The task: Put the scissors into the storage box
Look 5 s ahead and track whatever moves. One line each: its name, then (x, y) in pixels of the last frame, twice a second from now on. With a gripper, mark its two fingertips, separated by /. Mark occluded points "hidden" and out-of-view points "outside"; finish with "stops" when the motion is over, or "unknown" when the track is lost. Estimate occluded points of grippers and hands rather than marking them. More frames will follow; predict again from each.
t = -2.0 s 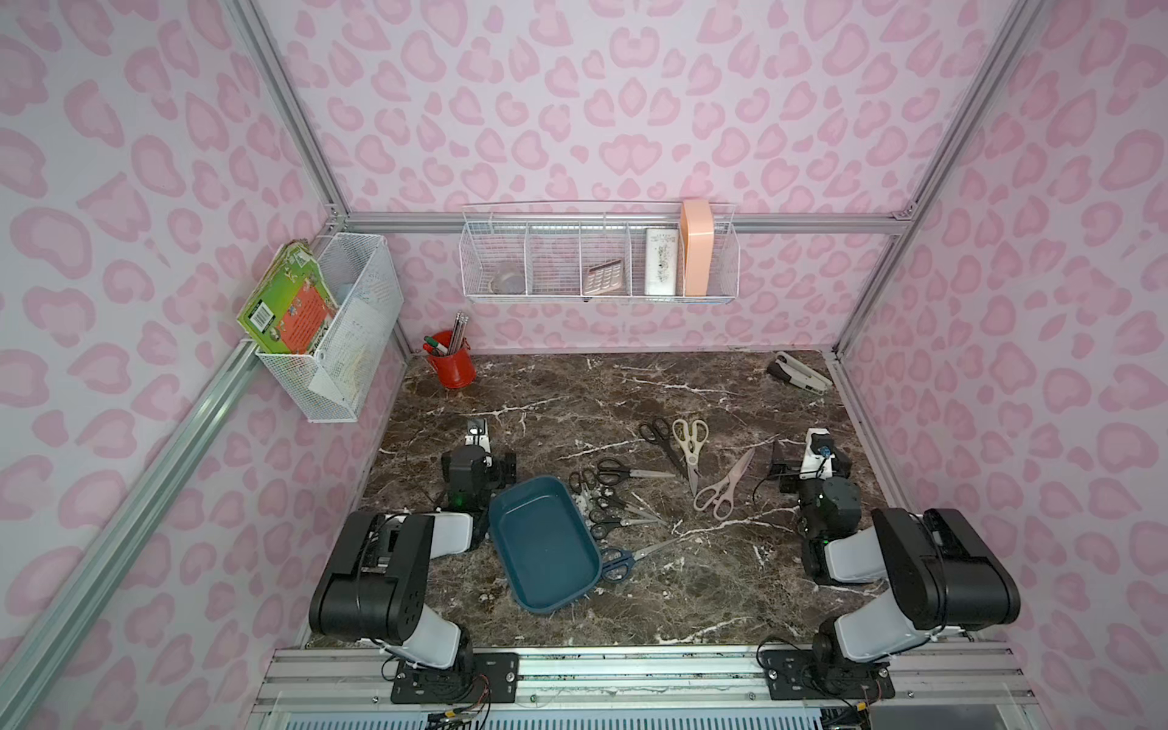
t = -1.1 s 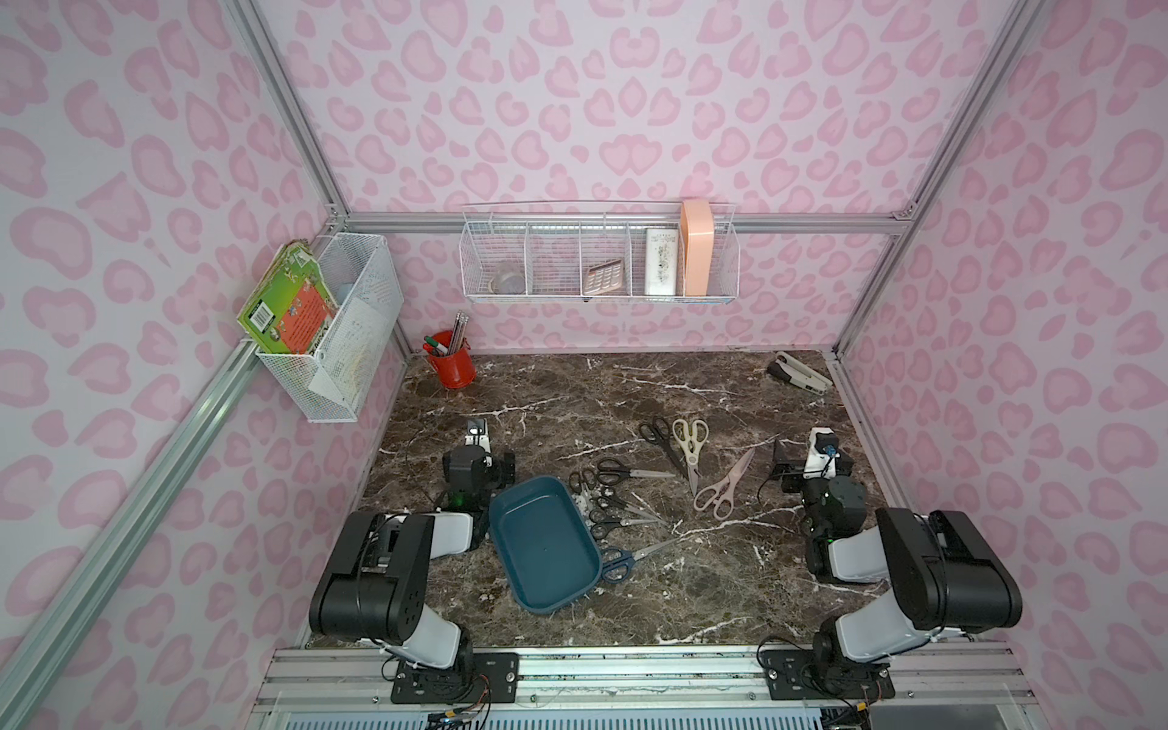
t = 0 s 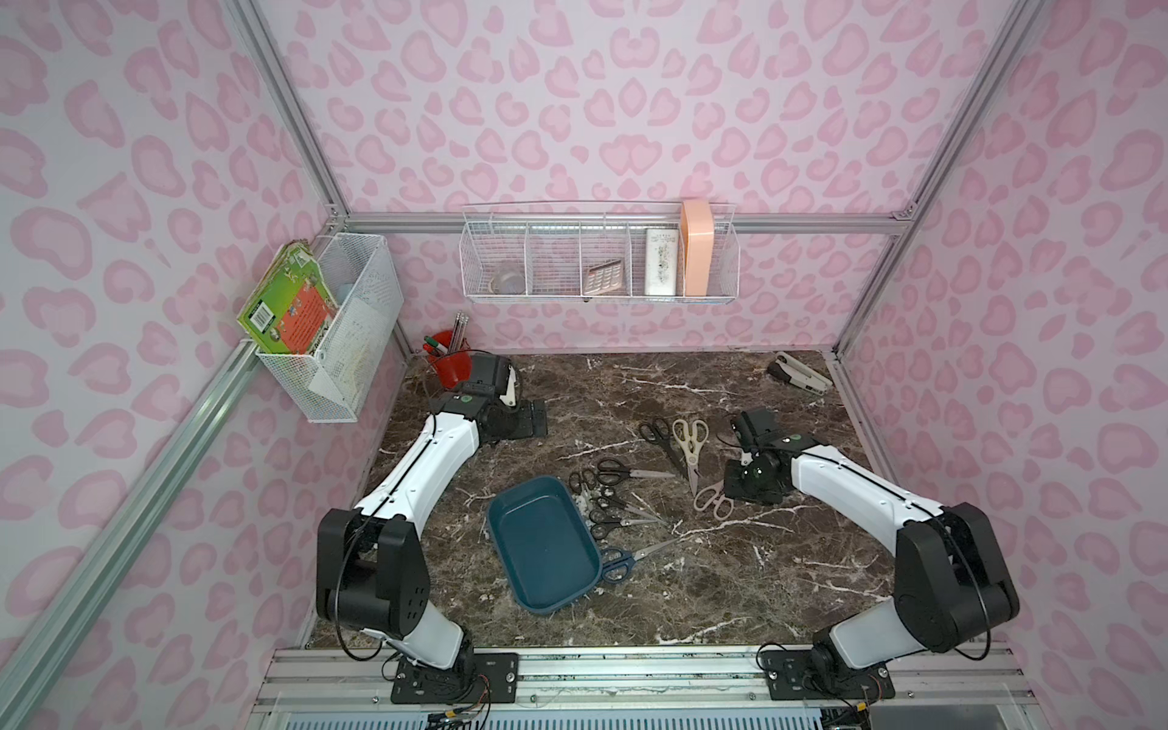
pink scissors: (723, 487) (723, 487) (723, 487) (723, 485) (730, 473) (676, 462) (560, 504) (530, 550) (535, 551) (543, 554) (549, 553)
robot's left gripper: (500, 428)/(544, 421) (494, 430)/(539, 423) (492, 431)/(538, 425) (491, 431)/(537, 424) (492, 434)/(537, 427) (480, 447)/(524, 433) (437, 477)/(482, 453) (424, 483)/(466, 456) stops
robot's right gripper: (729, 491)/(747, 495) (728, 502)/(738, 504) (727, 505)/(733, 507) (730, 508)/(731, 508) (739, 486)/(740, 486) (692, 467)/(693, 467) (573, 528)/(573, 527) (556, 556)/(557, 555) (560, 552)/(561, 552) (568, 562)/(569, 562) (556, 548)/(565, 538)

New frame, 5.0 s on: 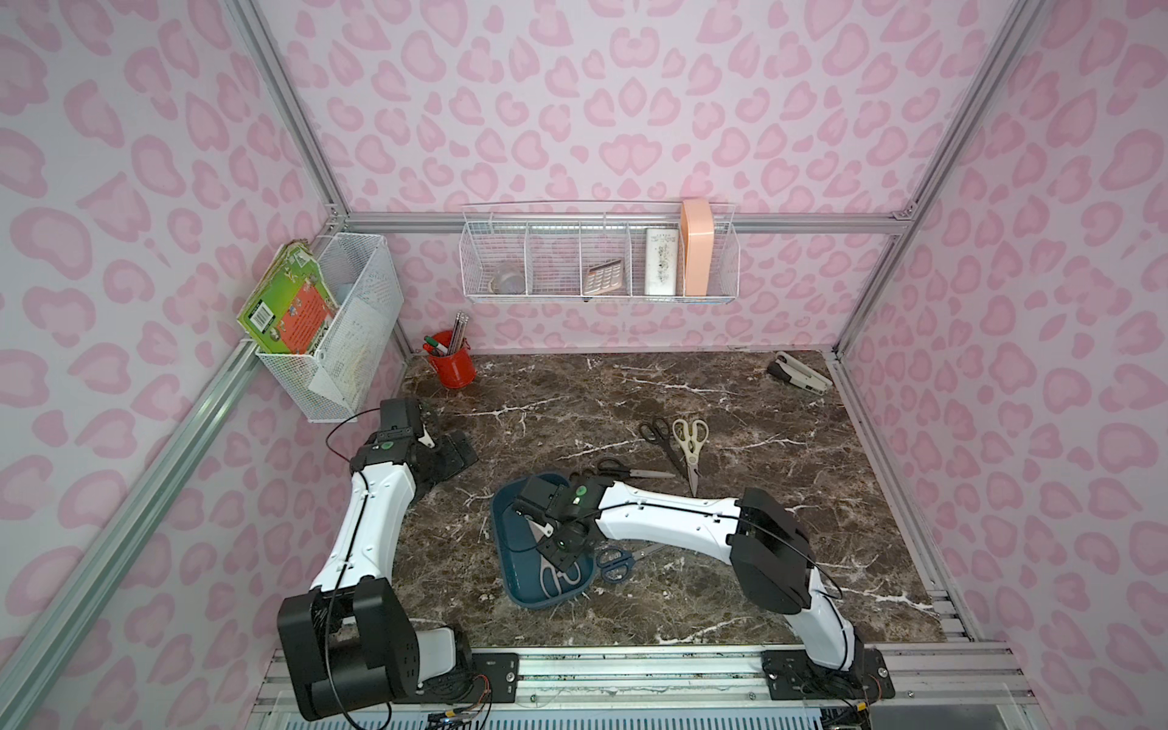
cream kitchen scissors: (690, 449) (690, 449) (690, 449) (690, 449) (690, 449) (690, 449) (690, 449) (691, 443) (693, 430) (615, 482) (547, 531)
robot's left gripper: (431, 481)/(471, 454) (467, 466)/(507, 444) (515, 458)/(557, 444) (512, 458)/(554, 445) (505, 459)/(549, 449) (503, 460)/(547, 450) (501, 459)/(545, 449) (498, 459)/(543, 449) (494, 456)/(539, 445) (465, 460)/(508, 441) (442, 471)/(488, 451)
robot's right gripper: (557, 552)/(566, 542) (616, 468)/(625, 464) (705, 413)/(712, 413) (682, 416)/(698, 415) (683, 420)/(696, 420) (689, 422)/(697, 422) (690, 428)/(697, 428) (691, 430)/(694, 430) (694, 407)/(695, 407) (606, 439)/(608, 439) (534, 498)/(536, 497)

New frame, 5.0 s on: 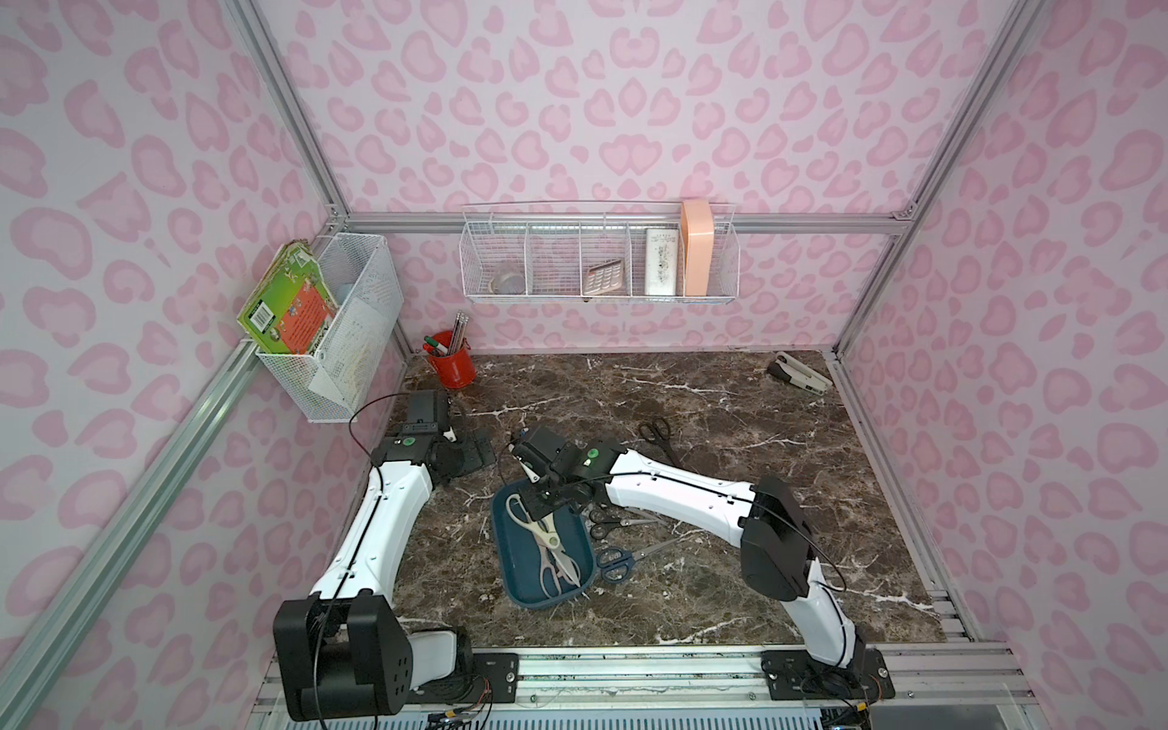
robot's left gripper: (442, 471)/(488, 451) (440, 470)/(486, 449) (440, 470)/(485, 450) (446, 472)/(491, 453) (494, 465)/(536, 451) (502, 462)/(544, 450) (503, 461)/(544, 448) (502, 460)/(543, 448) stops
robot's right gripper: (530, 498)/(532, 497) (527, 514)/(529, 513) (527, 517)/(535, 512) (555, 478)/(563, 474) (638, 424)/(646, 423) (649, 410)/(657, 409) (662, 420)/(669, 418) (666, 426)/(672, 425) (667, 424)/(668, 424) (672, 422)/(673, 422) (679, 410)/(680, 409)

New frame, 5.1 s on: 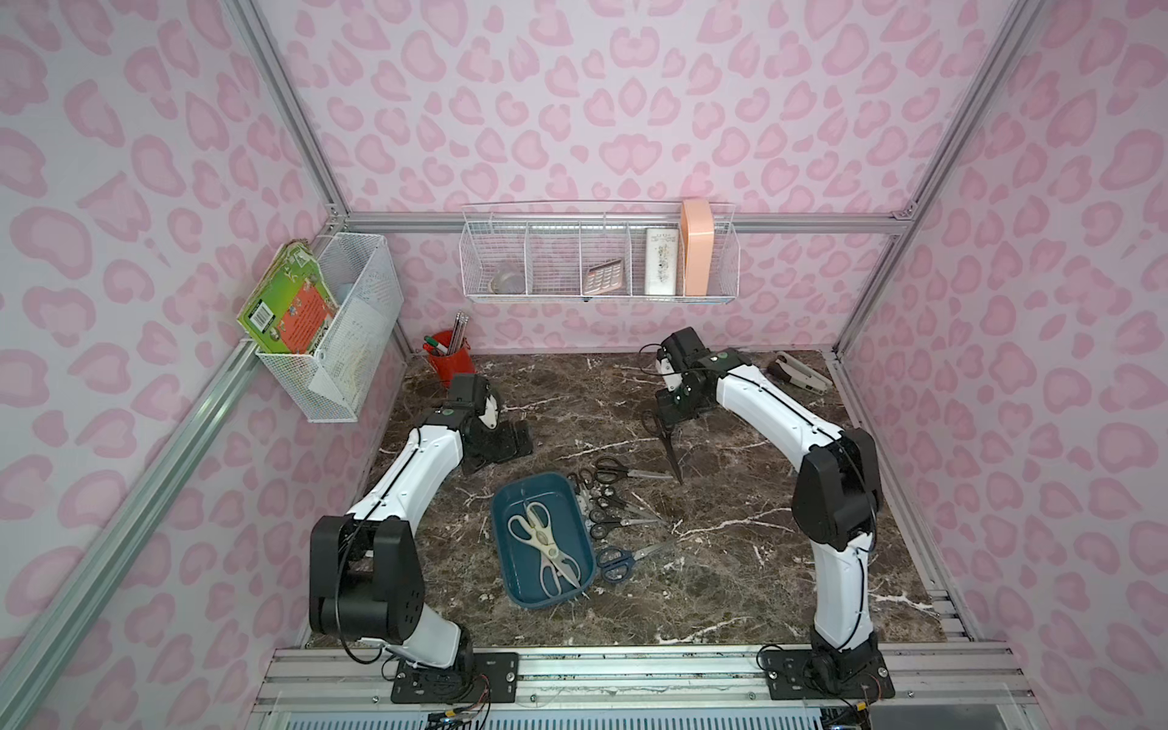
all-black scissors: (668, 438) (580, 487) (544, 524) (550, 533) (554, 532) (560, 520) stops
robot's left gripper: (489, 460)/(531, 446) (458, 461)/(503, 444) (443, 465)/(489, 446) (444, 465)/(490, 446) (445, 465)/(490, 446) (473, 464)/(515, 447) stops
robot's right gripper: (670, 414)/(671, 414) (584, 463)/(585, 463) (542, 495)/(543, 495) (551, 506)/(551, 505) (546, 492)/(556, 487) (601, 438)/(610, 434) (615, 443)/(623, 436) (604, 458)/(611, 450) (608, 470)/(614, 463) stops

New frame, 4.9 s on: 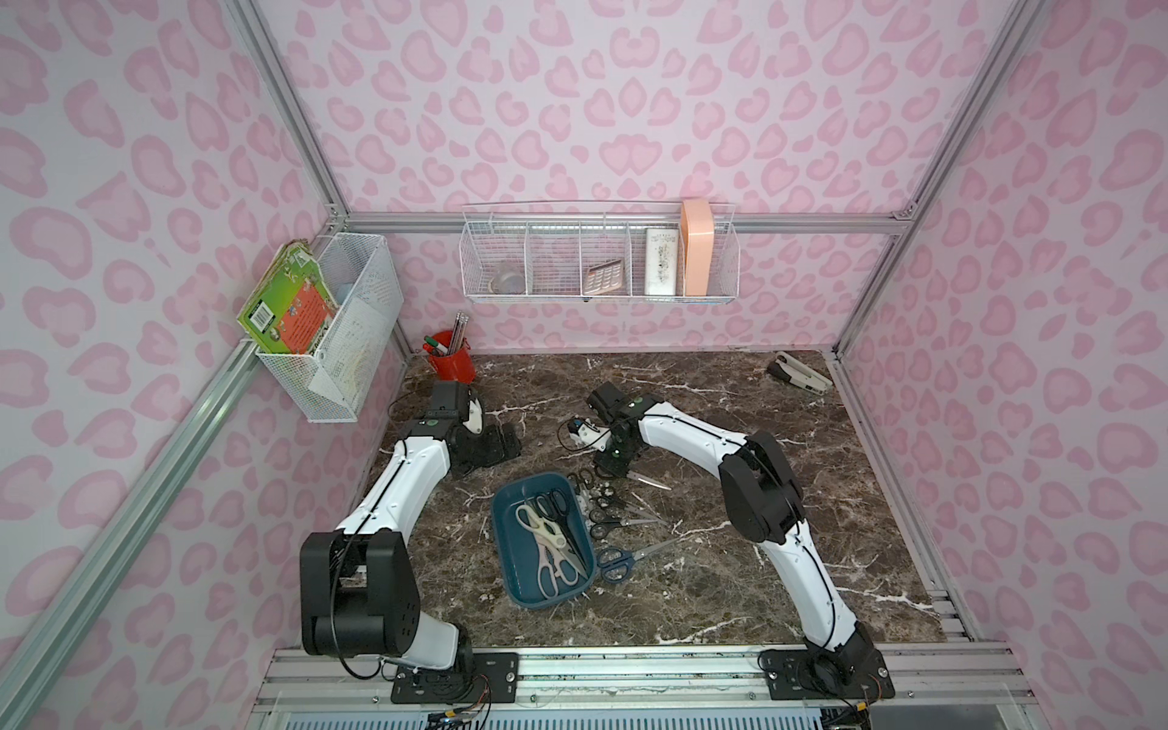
large black-handled steel scissors: (626, 473) (626, 476) (630, 461) (588, 484) (537, 538) stops
robot's left gripper: (480, 463)/(521, 447) (479, 463)/(520, 447) (479, 462)/(519, 446) (468, 464)/(509, 446) (449, 460)/(493, 441) (442, 464)/(486, 443) (445, 467)/(488, 446) (505, 458)/(545, 442) (517, 458)/(556, 440) stops
robot's right gripper: (606, 472)/(610, 465) (609, 474)/(612, 470) (616, 439)/(620, 435) (569, 468)/(573, 465) (510, 513)/(515, 510) (513, 529)/(521, 524) (523, 494)/(534, 487) (604, 458)/(613, 454) (607, 484)/(615, 480) (607, 485)/(615, 481) (626, 475)/(633, 471)

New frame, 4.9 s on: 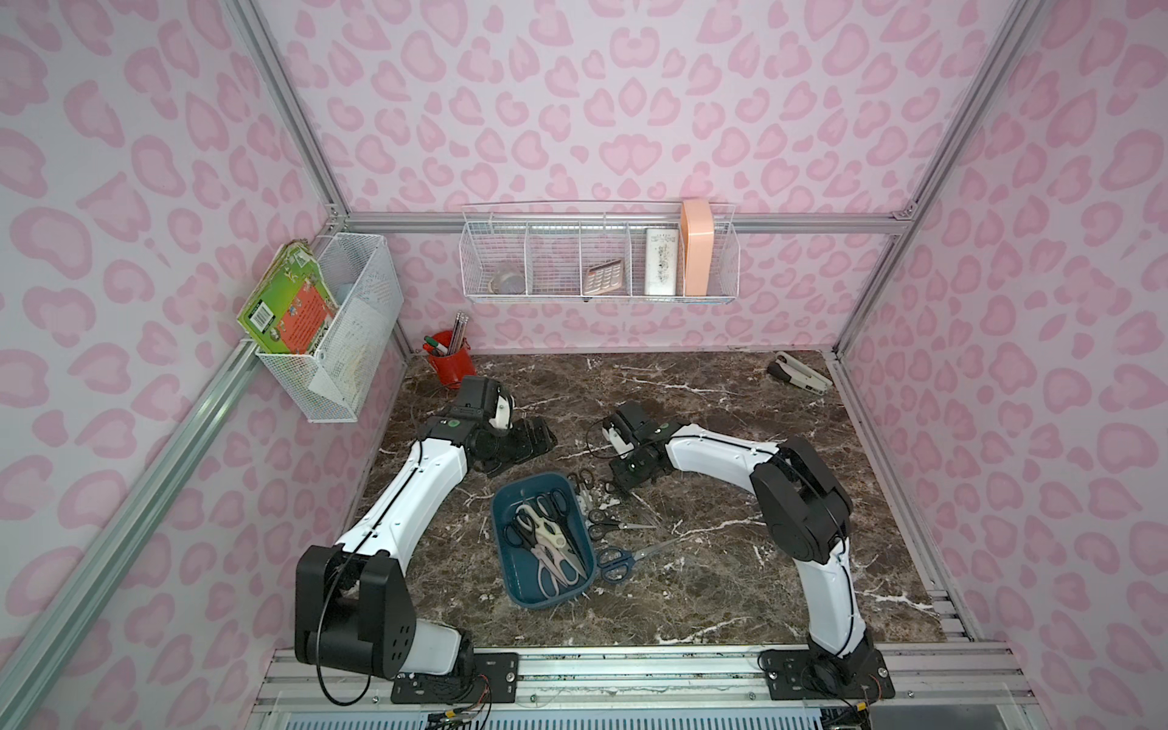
slim black-handled scissors: (628, 496) (628, 491) (628, 492) (626, 493) (626, 493) (623, 491) (627, 482) (642, 472) (637, 474) (574, 512) (551, 528)
robot's left gripper: (518, 460)/(556, 442) (516, 459)/(555, 442) (507, 460)/(548, 445) (502, 464)/(544, 449) (500, 466)/(542, 450) (497, 466)/(539, 451) (494, 467)/(537, 452) (494, 468)/(536, 452) (490, 471)/(532, 454) (464, 474)/(506, 453) (459, 476)/(501, 455)
robot's right gripper: (621, 477)/(629, 473) (613, 462)/(621, 458) (622, 472)/(630, 470) (626, 477)/(634, 475) (629, 477)/(636, 474) (635, 479)/(635, 479) (636, 466)/(636, 466) (648, 440)/(648, 440) (664, 439)/(664, 439) (580, 488)/(580, 488) (539, 503)/(539, 503)

